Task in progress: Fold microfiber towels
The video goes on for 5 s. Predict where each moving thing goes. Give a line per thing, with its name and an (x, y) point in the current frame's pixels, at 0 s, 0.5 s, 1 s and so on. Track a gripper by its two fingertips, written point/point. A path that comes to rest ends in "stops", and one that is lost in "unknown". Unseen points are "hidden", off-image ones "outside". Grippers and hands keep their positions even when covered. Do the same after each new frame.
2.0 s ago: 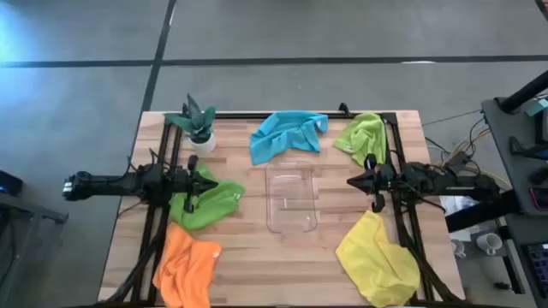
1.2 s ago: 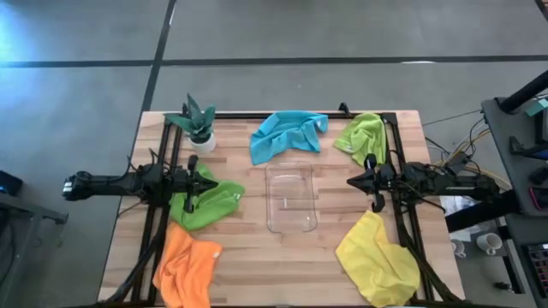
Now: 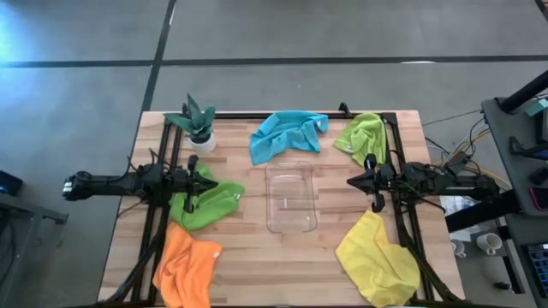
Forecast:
robot's right gripper: (346, 182)/(346, 182) (346, 182)/(346, 182) (346, 182)/(346, 182) (346, 182)/(346, 182) (346, 182)/(346, 182) (346, 182)/(346, 182) (347, 181)/(347, 180) (346, 174)/(346, 173) (317, 178)/(317, 177) (294, 221)/(294, 215) (290, 246)/(287, 230)

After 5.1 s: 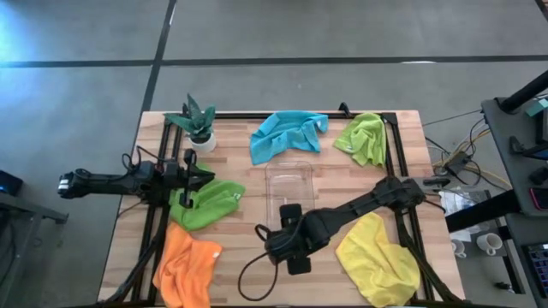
clear plastic container: (290, 197) (290, 197) (290, 197) (319, 190) (347, 185) (376, 185) stops
robot's left gripper: (219, 177)/(219, 179) (220, 177)/(219, 179) (220, 178)/(220, 179) (220, 178)/(220, 180) (220, 178)/(220, 179) (220, 178)/(220, 179) (220, 170)/(220, 172) (222, 179)/(222, 181) (229, 185)/(228, 186) (232, 186)/(232, 187) (235, 189)/(235, 190)
robot's right gripper: (288, 246)/(286, 230) (286, 240)/(286, 226) (286, 235)/(286, 232) (301, 225)/(301, 225) (344, 214)/(344, 214) (369, 217)/(369, 217) (359, 211)/(361, 203) (315, 170)/(319, 159) (306, 144)/(312, 138) (308, 152)/(313, 146) (316, 149)/(319, 145)

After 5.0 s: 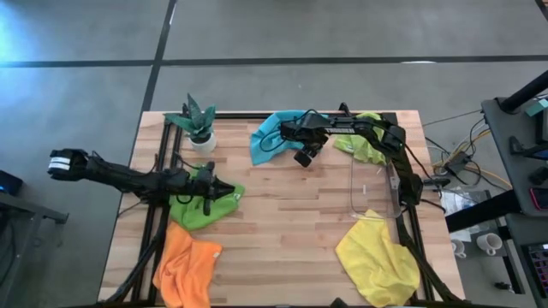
blue microfiber towel: (286, 134) (285, 135) (289, 139) (291, 141) (292, 142) (287, 144) (286, 152) (289, 166) (285, 176) (262, 163) (265, 172)
robot's left gripper: (235, 189)/(235, 190) (248, 178)/(249, 182) (252, 164)/(253, 172) (251, 158)/(251, 166) (253, 160)/(253, 162) (246, 153)/(246, 153) (242, 133)/(242, 133) (247, 155)/(247, 155) (248, 178)/(248, 178) (237, 168)/(237, 168) (273, 199)/(273, 199)
robot's right gripper: (316, 149)/(319, 145) (313, 144)/(313, 144) (325, 153)/(325, 153) (325, 157)/(325, 157) (322, 159)/(322, 159) (321, 150)/(321, 150) (324, 132)/(324, 132) (334, 145)/(334, 144) (331, 155)/(331, 155) (281, 121)/(281, 121) (295, 151)/(295, 150)

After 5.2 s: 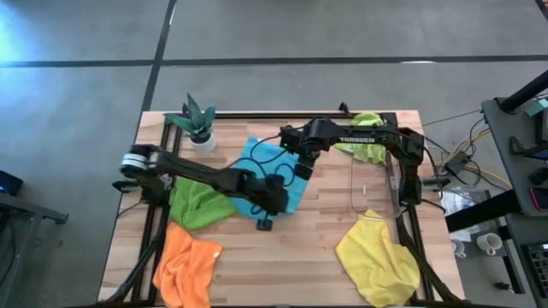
blue microfiber towel: (269, 178) (272, 181) (273, 182) (273, 182) (276, 181) (278, 181) (280, 180) (281, 180) (285, 194) (289, 204) (289, 200)
robot's left gripper: (287, 211)/(287, 211) (293, 210)/(293, 210) (287, 218)/(287, 218) (291, 215)/(291, 216) (273, 208)/(274, 214) (257, 207)/(258, 213) (262, 203)/(262, 210) (265, 209)/(265, 209) (256, 233)/(256, 233) (263, 216)/(263, 216) (265, 192)/(265, 192)
robot's right gripper: (307, 160)/(309, 156) (315, 189)/(316, 178) (295, 220)/(295, 209) (290, 216)/(290, 207) (302, 205)/(302, 205) (307, 192)/(307, 192) (307, 192)/(307, 192) (312, 192)/(312, 192) (317, 220)/(317, 220) (319, 212)/(319, 212) (322, 194)/(322, 194)

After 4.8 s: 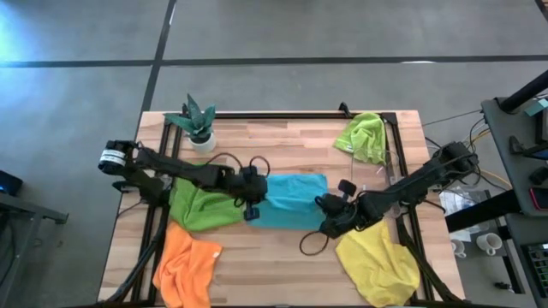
robot's left gripper: (266, 197)/(266, 197) (265, 191)/(265, 191) (267, 188)/(267, 189) (265, 181)/(266, 187) (266, 208)/(268, 213) (267, 208)/(268, 214) (272, 203)/(272, 208) (268, 190)/(270, 196) (263, 165)/(265, 170) (263, 186)/(265, 191) (260, 204)/(261, 209)
robot's right gripper: (323, 203)/(323, 203) (321, 191)/(321, 191) (322, 191)/(324, 188) (321, 189)/(326, 182) (312, 199)/(313, 197) (324, 170)/(324, 169) (293, 211)/(293, 211) (291, 218)/(291, 218) (292, 218)/(292, 218) (301, 210)/(302, 209) (306, 199)/(308, 196)

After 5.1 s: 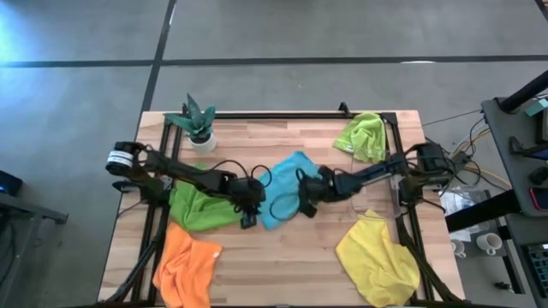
robot's left gripper: (260, 206)/(261, 212) (266, 173)/(268, 178) (257, 189)/(259, 194) (262, 160)/(265, 165) (265, 140)/(268, 148) (261, 143)/(265, 152) (261, 144)/(266, 151) (263, 148)/(265, 151) (263, 149)/(266, 153) (262, 148)/(267, 153) (260, 144)/(265, 150)
robot's right gripper: (305, 190)/(307, 186) (293, 196)/(296, 191) (306, 198)/(308, 193) (309, 178)/(313, 170) (304, 158)/(308, 147) (306, 147)/(312, 138) (303, 153)/(310, 147) (302, 158)/(307, 153) stops

